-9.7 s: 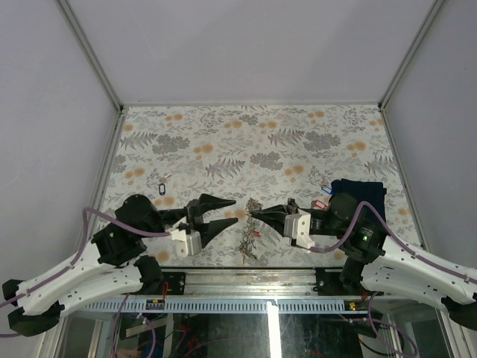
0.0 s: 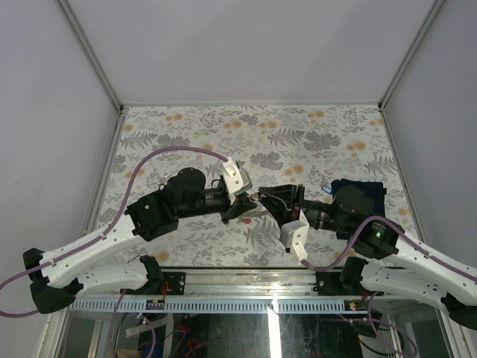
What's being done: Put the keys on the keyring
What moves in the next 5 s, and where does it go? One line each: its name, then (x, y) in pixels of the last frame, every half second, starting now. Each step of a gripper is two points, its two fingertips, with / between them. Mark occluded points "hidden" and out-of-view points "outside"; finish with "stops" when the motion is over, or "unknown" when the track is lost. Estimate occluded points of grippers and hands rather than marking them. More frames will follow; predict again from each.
large metal keyring: (255, 207) (255, 202) (256, 197) (256, 192) (257, 187) (257, 182) (258, 177) (258, 176) (258, 178) (257, 180) (257, 182)
key with red tag: (247, 221) (246, 219) (246, 217) (245, 216) (244, 214) (244, 212) (243, 210) hidden hidden hidden hidden
robot's left gripper: (257, 202)/(258, 204) (257, 201)/(258, 204) (256, 202)/(257, 204) (254, 205)/(255, 208) (248, 219)/(247, 222) (251, 195)/(253, 197) (248, 176)/(250, 177) stops
robot's right gripper: (258, 198)/(258, 190) (258, 194)/(258, 193) (257, 196)/(257, 196) (261, 211)/(262, 204) (260, 225)/(259, 212) (261, 204)/(263, 188) (252, 184)/(256, 173) (252, 175)/(256, 167) (251, 174)/(253, 168) (251, 170)/(254, 164) (251, 169)/(253, 165)

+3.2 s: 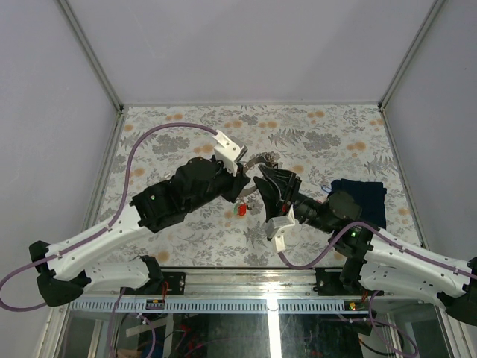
large metal keyring: (258, 175) (258, 177) (257, 179) (257, 181) (257, 183) (257, 185) (257, 188) (256, 190) (256, 192) (256, 194) (256, 196)
key with green tag: (236, 209) (238, 211) (239, 213) (240, 216) (241, 218) (243, 220) (244, 223) (245, 225) (247, 227) (248, 229) (249, 232)
robot's left gripper: (248, 175)/(250, 177) (249, 174)/(251, 176) (249, 175)/(251, 177) (250, 176)/(252, 177) (250, 176)/(252, 178) (251, 176)/(253, 178) (251, 177)/(253, 178) (250, 177)/(252, 178) (241, 175)/(253, 189) (237, 182)/(246, 200) (240, 192)/(243, 205)
robot's right gripper: (254, 178)/(258, 167) (251, 175)/(254, 167) (250, 173)/(253, 167) (251, 169)/(254, 164) (251, 168)/(252, 165) (251, 167)/(253, 165) (253, 165)/(253, 164) (255, 164)/(255, 164) (256, 170)/(256, 170) (260, 178)/(260, 178) (258, 199)/(258, 199)

